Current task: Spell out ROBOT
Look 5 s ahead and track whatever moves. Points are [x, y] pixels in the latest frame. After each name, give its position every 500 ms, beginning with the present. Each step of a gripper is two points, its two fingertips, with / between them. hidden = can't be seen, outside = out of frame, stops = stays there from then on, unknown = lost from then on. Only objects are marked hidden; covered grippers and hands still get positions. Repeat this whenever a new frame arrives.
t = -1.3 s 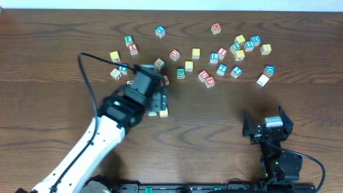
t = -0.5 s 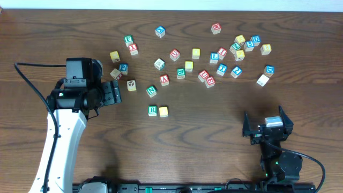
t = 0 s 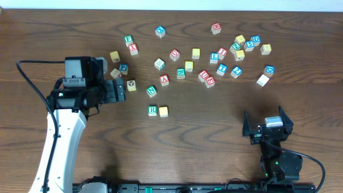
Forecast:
robot's left gripper: [98, 90]/[124, 88] [133, 72]/[154, 89] [156, 61]/[169, 81] [175, 59]/[181, 82] [180, 56]/[184, 79] [179, 61]/[183, 83] [177, 58]/[181, 79] [178, 63]/[181, 82] [180, 65]/[184, 83] [180, 67]/[183, 85] [180, 70]/[183, 85]

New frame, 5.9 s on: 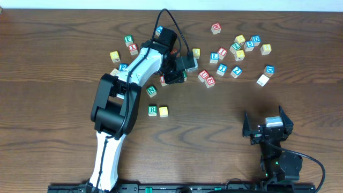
robot's left gripper: [181, 73]/[182, 81] [181, 74]/[182, 79] [181, 74]/[182, 79] [182, 69]/[183, 74] [182, 41]/[186, 47] [149, 65]/[156, 68] [153, 93]/[160, 94] [176, 117]/[183, 118] [178, 115]/[184, 116] [179, 121]/[185, 122] [176, 119]/[182, 120]

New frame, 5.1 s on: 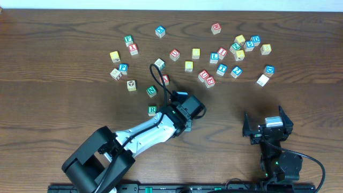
robot's left gripper: [175, 118]/[181, 119] [174, 118]/[180, 119] [170, 114]/[176, 116] [170, 114]/[176, 116] [167, 112]/[173, 114] stops

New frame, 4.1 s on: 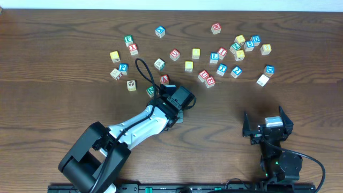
robot's left gripper: [166, 112]/[172, 112] [166, 112]/[172, 112] [165, 112]/[172, 112] [165, 112]/[173, 112] [164, 112]/[174, 112] [164, 111]/[174, 111] [165, 109]/[175, 109] [165, 104]/[170, 104] [144, 115]/[145, 115] [145, 120]/[146, 120] [147, 123]/[148, 122]

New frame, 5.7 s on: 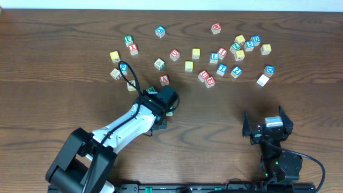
robot's left gripper: [150, 122]/[150, 122] [151, 120]/[152, 120] [152, 119]/[153, 119] [153, 117]/[153, 117] [152, 116]/[153, 116] [152, 116]/[153, 116] [153, 117]/[154, 117] [153, 119]/[154, 119] [152, 109]/[153, 109] [135, 106]/[136, 106] [96, 107]/[119, 104]

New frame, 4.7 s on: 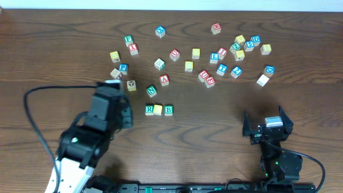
robot's left gripper: [121, 105]/[122, 105] [91, 108]/[121, 103] stops
robot's right gripper: [246, 111]/[277, 106] [246, 111]/[277, 106] [246, 111]/[277, 106] [246, 111]/[277, 106] [239, 111]/[269, 97] [232, 68]/[256, 60] [205, 51]/[227, 47] [179, 36]/[201, 32] [191, 48]/[207, 50] [192, 45]/[208, 48] [190, 47]/[205, 49]

